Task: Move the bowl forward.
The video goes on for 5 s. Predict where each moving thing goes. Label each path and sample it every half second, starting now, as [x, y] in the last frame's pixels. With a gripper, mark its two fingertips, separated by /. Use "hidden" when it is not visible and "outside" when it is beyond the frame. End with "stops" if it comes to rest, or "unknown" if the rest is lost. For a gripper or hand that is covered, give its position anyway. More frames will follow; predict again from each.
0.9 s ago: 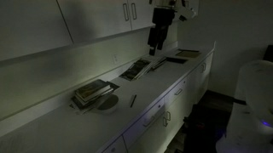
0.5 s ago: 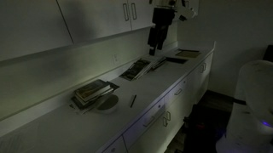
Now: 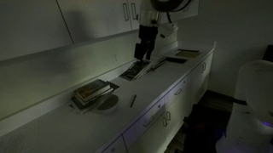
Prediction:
white bowl: [107, 105] [107, 105] [107, 105] [107, 105] [108, 105] [111, 104] [104, 106] [104, 112] [109, 114] [114, 115] [116, 115]
gripper: [147, 60]/[139, 66] [125, 79]/[116, 86] [108, 93]/[98, 101] [106, 101]/[98, 112] [107, 107]/[103, 114] [106, 111]/[106, 112] [97, 114]/[96, 115] [91, 123]/[90, 124] [105, 124]/[105, 125] [107, 123]/[106, 124] [107, 118]/[102, 125]

